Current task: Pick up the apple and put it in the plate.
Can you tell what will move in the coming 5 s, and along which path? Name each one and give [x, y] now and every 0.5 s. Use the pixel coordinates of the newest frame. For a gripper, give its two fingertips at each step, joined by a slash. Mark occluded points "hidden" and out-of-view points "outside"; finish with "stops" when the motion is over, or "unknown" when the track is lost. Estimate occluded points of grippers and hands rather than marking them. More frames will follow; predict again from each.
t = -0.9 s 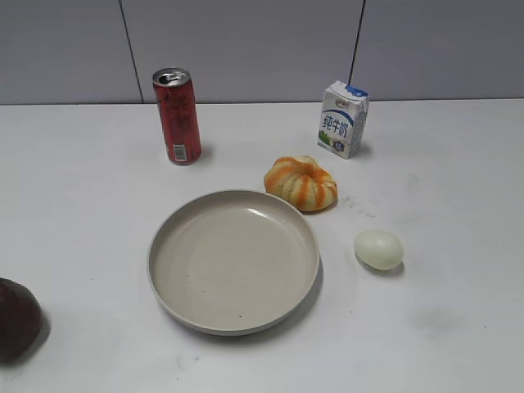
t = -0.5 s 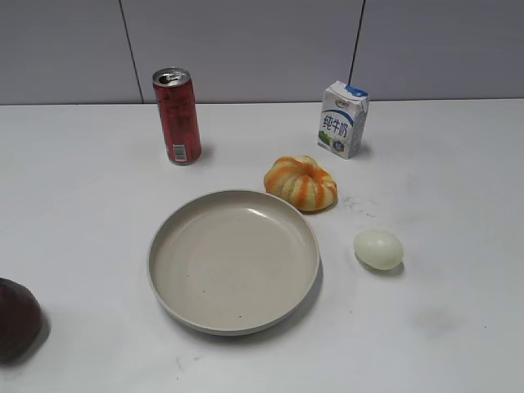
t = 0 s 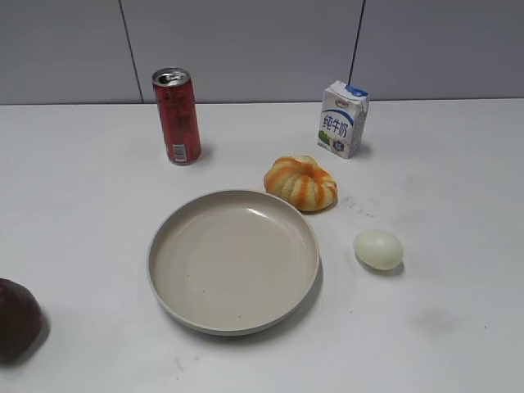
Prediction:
dark red apple: [11, 321] [11, 321] [11, 321] [11, 321] [15, 280] [135, 219] [218, 234] [231, 245] stops
robot's left gripper: outside outside outside/[2, 293] outside/[29, 312] outside/[31, 292] [129, 167]/[160, 189] [234, 228]/[258, 258] [227, 224]/[256, 262] [92, 150]/[132, 170] outside/[6, 122] outside

